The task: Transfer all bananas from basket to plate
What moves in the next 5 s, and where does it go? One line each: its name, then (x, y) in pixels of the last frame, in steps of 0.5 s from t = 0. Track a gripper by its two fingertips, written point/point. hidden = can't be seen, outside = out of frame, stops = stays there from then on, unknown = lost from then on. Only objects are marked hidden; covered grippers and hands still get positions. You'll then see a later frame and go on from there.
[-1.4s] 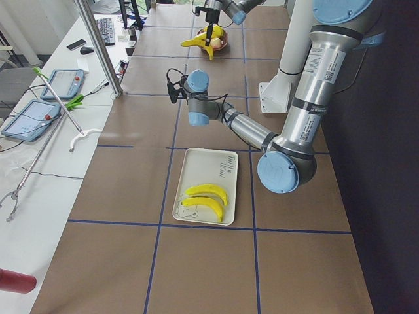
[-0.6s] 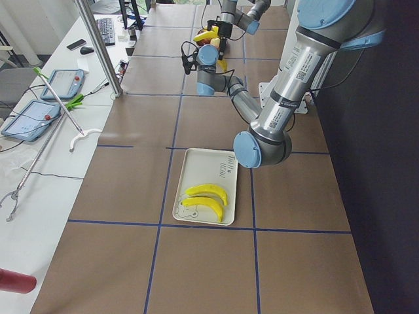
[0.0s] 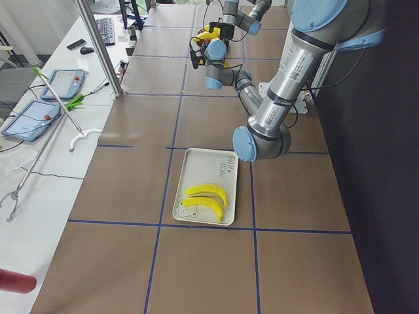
yellow banana: (215, 63) (215, 63) (215, 63) (213, 64) (207, 71) (207, 101) (208, 136) (209, 171) (209, 172) stops
robot's left gripper: (208, 68)/(205, 52) (210, 67)/(207, 53) (210, 64)/(208, 55) (208, 63)/(207, 57) (203, 69)/(202, 63) (194, 104)/(192, 98) (200, 151)/(199, 146) (203, 172)/(202, 166) (204, 178)/(201, 165) (205, 164)/(202, 147) (201, 153)/(198, 137)
robot's right gripper: (223, 62)/(222, 63) (224, 62)/(223, 63) (224, 62)/(223, 63) (225, 60)/(223, 63) (225, 54)/(223, 57) (213, 40)/(213, 42) (204, 33)/(204, 32) (204, 34)/(203, 31) (203, 32)/(203, 29) (209, 26)/(206, 21) (210, 28)/(208, 22)

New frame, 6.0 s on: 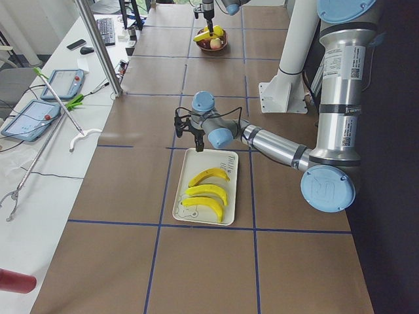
yellow banana: (205, 35) (206, 35) (207, 33) (208, 26) (209, 18) (207, 30) (206, 45) (213, 52) (219, 59) (224, 63) (223, 63)
robot's left gripper: (198, 150)/(195, 133) (197, 149)/(195, 132) (197, 148)/(195, 132) (197, 148)/(195, 131) (197, 147)/(194, 130) (197, 135)/(193, 119) (199, 112)/(193, 95) (209, 84)/(205, 67) (212, 73)/(210, 57) (214, 71)/(212, 55) (217, 71)/(215, 55)
robot's right gripper: (212, 36)/(210, 29) (214, 38)/(212, 32) (214, 38)/(213, 34) (215, 33)/(214, 30) (215, 21)/(214, 19) (207, 24)/(207, 24) (213, 50)/(212, 51) (227, 61)/(226, 63) (232, 65)/(230, 68) stops

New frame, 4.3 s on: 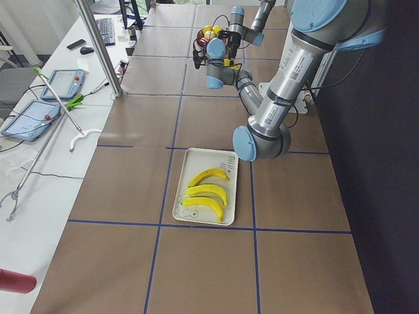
yellow banana: (224, 63) (223, 63) (222, 63) (221, 64) (217, 72) (208, 94) (207, 120) (210, 149) (210, 163) stops
robot's left gripper: (213, 71)/(211, 55) (216, 71)/(214, 55) (217, 69)/(215, 57) (216, 67)/(215, 61) (213, 68)/(212, 63) (197, 93)/(195, 87) (197, 124)/(197, 119) (201, 151)/(200, 146) (201, 161)/(199, 150) (193, 155)/(193, 141) (177, 181)/(182, 163)
robot's right gripper: (232, 66)/(230, 69) (232, 66)/(230, 69) (232, 66)/(230, 69) (232, 66)/(230, 69) (232, 61)/(229, 66) (219, 46)/(218, 50) (204, 30)/(204, 28) (201, 21)/(199, 15) (200, 16)/(197, 10) (198, 9)/(195, 3) (203, 1)/outside

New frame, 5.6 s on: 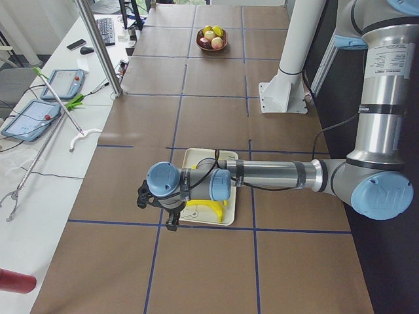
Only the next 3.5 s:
robot's left gripper: (177, 223)/(183, 199) (177, 234)/(183, 209) (184, 236)/(187, 211) (186, 230)/(191, 206) stops

